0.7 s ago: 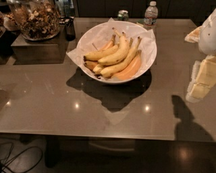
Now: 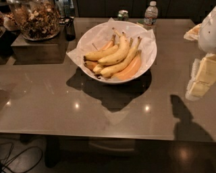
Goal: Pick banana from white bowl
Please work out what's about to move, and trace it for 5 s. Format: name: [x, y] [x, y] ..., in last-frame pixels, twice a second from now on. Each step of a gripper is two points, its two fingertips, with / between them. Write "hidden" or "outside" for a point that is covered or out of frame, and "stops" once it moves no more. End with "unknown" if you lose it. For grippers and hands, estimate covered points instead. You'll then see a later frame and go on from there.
robot gripper: [184, 37]/[190, 98] [164, 31]/[177, 86] [144, 25]/[163, 74] [131, 20]/[154, 65] [125, 20]/[147, 63] [118, 22]/[140, 63] [110, 27]/[132, 65] [109, 38]/[123, 61] [109, 40]/[120, 60] [107, 38]/[120, 62] [106, 40]/[118, 63]

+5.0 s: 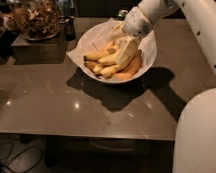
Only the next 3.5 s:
yellow banana: [119, 53] [118, 53] [118, 52] [120, 50] [122, 49] stops
robot gripper: [106, 40]/[118, 63] [107, 47]/[115, 63] [110, 49]/[116, 62] [113, 48]/[117, 59] [116, 47]/[119, 57] [116, 44]/[116, 57] [117, 42]/[114, 58] [117, 41]/[112, 58]

